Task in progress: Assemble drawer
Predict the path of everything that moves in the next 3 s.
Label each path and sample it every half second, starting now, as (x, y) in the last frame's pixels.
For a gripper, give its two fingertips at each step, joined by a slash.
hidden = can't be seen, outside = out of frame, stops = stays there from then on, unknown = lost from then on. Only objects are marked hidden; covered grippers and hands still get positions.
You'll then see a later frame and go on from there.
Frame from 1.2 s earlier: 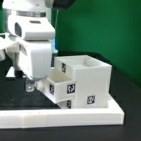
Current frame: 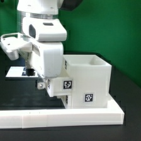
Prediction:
white drawer cabinet: (86, 82) (86, 82) (86, 82) (87, 82) (87, 82) (87, 82) (89, 81)
white drawer with knob: (63, 81) (66, 80) (69, 80) (72, 80) (72, 80) (74, 80) (84, 79)
white drawer with knob: (81, 97) (81, 96) (82, 96) (82, 96) (82, 96) (82, 96) (82, 94)
gripper: (39, 87)/(30, 76) (20, 86)/(14, 75) (28, 85)/(22, 74) (44, 85)/(38, 74) (33, 87)/(28, 76) (44, 82)/(40, 72) (59, 80)/(55, 70)

